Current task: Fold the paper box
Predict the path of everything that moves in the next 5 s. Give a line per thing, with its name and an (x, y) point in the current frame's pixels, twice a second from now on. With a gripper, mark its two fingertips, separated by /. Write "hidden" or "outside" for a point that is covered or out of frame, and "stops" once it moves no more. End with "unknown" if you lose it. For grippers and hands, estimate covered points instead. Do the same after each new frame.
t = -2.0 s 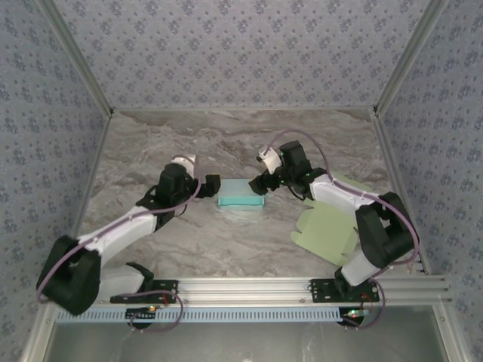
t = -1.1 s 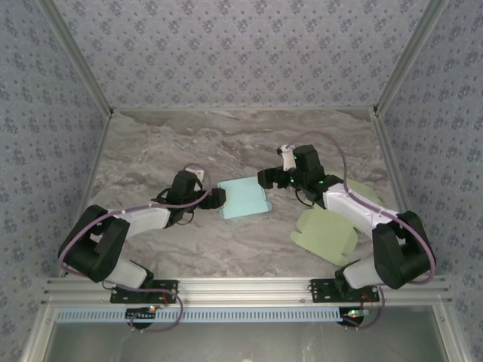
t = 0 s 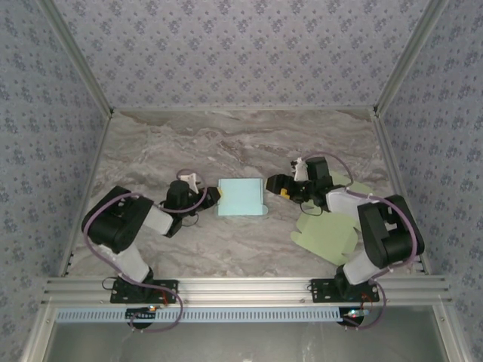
light blue paper box: (241, 197) (238, 197) (238, 193) (246, 190) (253, 195) (260, 200) (259, 202) (256, 205) (254, 205) (252, 204) (249, 202)
robot's left gripper: (217, 193)/(220, 192) (215, 191)/(216, 190) (212, 192)/(218, 187) (219, 182)/(235, 198) (235, 198)/(244, 225) (243, 197)/(249, 213) (243, 198)/(247, 209) (239, 202)/(241, 213) (231, 203)/(233, 216) (233, 200)/(236, 214) (229, 193)/(235, 209)
robot's right gripper: (265, 185)/(280, 192) (253, 186)/(264, 195) (245, 185)/(250, 192) (262, 182)/(266, 191) (272, 191)/(277, 200) (269, 191)/(272, 202) (276, 184)/(286, 202) (286, 183)/(305, 185) (273, 197)/(282, 190) (271, 199)/(279, 191) (265, 193)/(265, 193)

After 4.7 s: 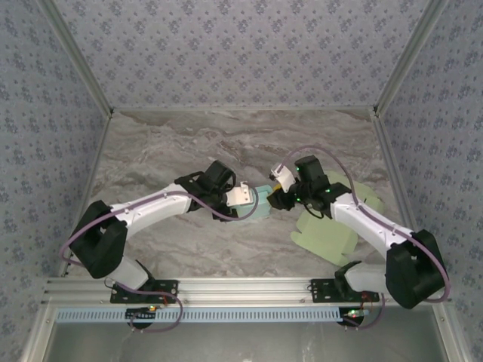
light blue paper box: (251, 204) (248, 201) (244, 197) (243, 195) (243, 193) (242, 192) (241, 192) (241, 195) (241, 203) (241, 208) (240, 209)
robot's left gripper: (233, 199)/(236, 214) (219, 183)/(232, 200) (201, 184)/(215, 187) (206, 187)/(216, 189) (213, 185)/(220, 187) (218, 184)/(218, 184) (218, 183)/(218, 183) (216, 181)/(216, 181) (215, 187)/(215, 187) (217, 192)/(217, 192) (217, 192)/(217, 192)
robot's right gripper: (267, 198)/(273, 192) (262, 194)/(262, 194) (266, 188)/(267, 188) (267, 186)/(267, 186) (267, 186)/(267, 186) (266, 184)/(266, 184) (264, 183)/(264, 183) (261, 184)/(261, 184) (261, 190)/(261, 190) (253, 195)/(267, 192) (258, 210)/(271, 187)

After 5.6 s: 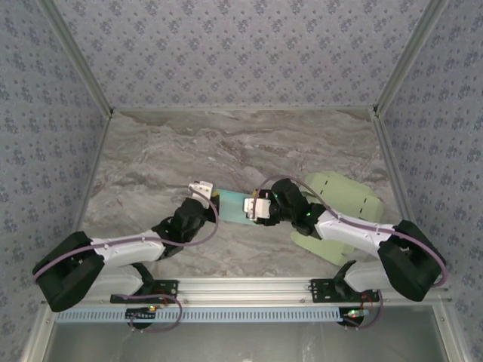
light blue paper box: (239, 207) (240, 201) (241, 199) (243, 196) (244, 194) (245, 192) (244, 192) (244, 192) (244, 192) (237, 189) (262, 162)
robot's left gripper: (216, 193)/(216, 193) (198, 181)/(222, 187) (203, 179)/(225, 176) (207, 189)/(223, 185) (209, 184)/(224, 181) (208, 184)/(224, 180) (210, 183)/(227, 178) (209, 184)/(226, 178) (208, 185)/(226, 179) (195, 187)/(214, 178) (174, 183)/(194, 170)
robot's right gripper: (253, 213)/(254, 197) (255, 204)/(256, 192) (255, 204)/(256, 191) (255, 203)/(257, 189) (259, 207)/(264, 187) (254, 206)/(256, 195) (252, 196)/(255, 185) (251, 203)/(256, 188) (241, 201)/(248, 176) (247, 198)/(249, 185) (268, 170)/(268, 159)

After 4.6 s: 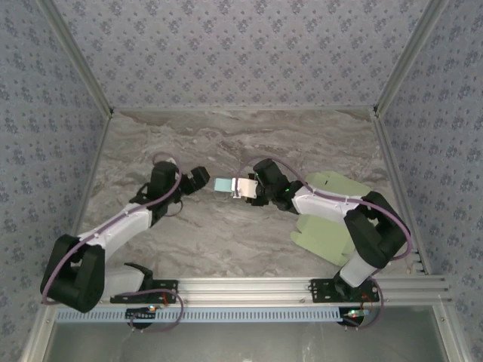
light blue paper box: (235, 188) (269, 156) (291, 144) (297, 141) stops
green paper box blank: (337, 216) (337, 216) (337, 216) (337, 216) (337, 216) (330, 213) (323, 209) (315, 204) (299, 199) (281, 194) (266, 189)
robot's left gripper: (186, 185)/(205, 173) (175, 187)/(195, 174) (175, 197)/(195, 184) (198, 198)/(219, 192) (206, 204)/(227, 199) (203, 202)/(225, 196) (201, 200)/(223, 195) (197, 195)/(219, 190) (180, 184)/(198, 173) (192, 178)/(212, 178) (223, 175)/(232, 185)
robot's right gripper: (247, 193)/(249, 181) (279, 162)/(279, 151) (302, 161)/(304, 142) (295, 163)/(318, 145) (306, 197)/(324, 181) (308, 190)/(319, 180) (309, 186)/(315, 179) (297, 177)/(299, 174) (269, 154)/(271, 153) (259, 140)/(259, 140) (264, 151)/(264, 151)

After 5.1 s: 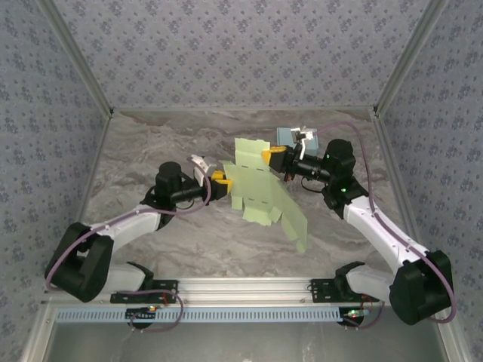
green paper box blank: (264, 189) (266, 191) (264, 189) (259, 187) (253, 202) (253, 204) (260, 208) (258, 211) (257, 210) (261, 207) (262, 203)
robot's left gripper: (228, 177)/(232, 183) (237, 181)/(240, 189) (235, 177)/(235, 177) (223, 171)/(223, 171) (220, 184)/(220, 184) (221, 185)/(221, 185) (200, 173)/(219, 190) (198, 186)/(218, 194) (207, 196)/(223, 201) (223, 199)/(223, 199) (224, 190)/(224, 190)
robot's right gripper: (263, 153)/(263, 153) (263, 155)/(263, 155) (264, 172)/(271, 160) (275, 176)/(286, 154) (266, 177)/(271, 152) (262, 172)/(262, 167) (281, 176)/(281, 176) (284, 182)/(284, 182) (289, 182)/(289, 182) (290, 184)/(296, 178) (288, 183)/(305, 172)

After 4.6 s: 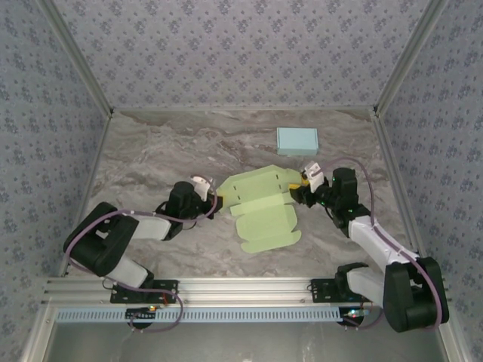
green paper box blank: (261, 207) (262, 203) (262, 199) (261, 198) (261, 198) (262, 205) (260, 215) (259, 217) (265, 217) (280, 236) (271, 210)
robot's left gripper: (224, 198)/(224, 198) (223, 192)/(223, 192) (223, 192)/(223, 192) (222, 193)/(222, 193) (221, 193)/(221, 193) (222, 195)/(222, 195) (225, 197)/(225, 197) (224, 196)/(225, 196) (218, 197)/(226, 201) (208, 206)/(222, 213) (211, 205)/(224, 212)
robot's right gripper: (289, 185)/(297, 178) (294, 184)/(313, 174) (264, 206)/(278, 190) (226, 202)/(244, 191) (231, 204)/(248, 196) (247, 199)/(263, 194) (260, 167)/(272, 181) (264, 175)/(268, 188) (266, 184)/(266, 185) (277, 196)/(277, 196) (266, 178)/(266, 178)

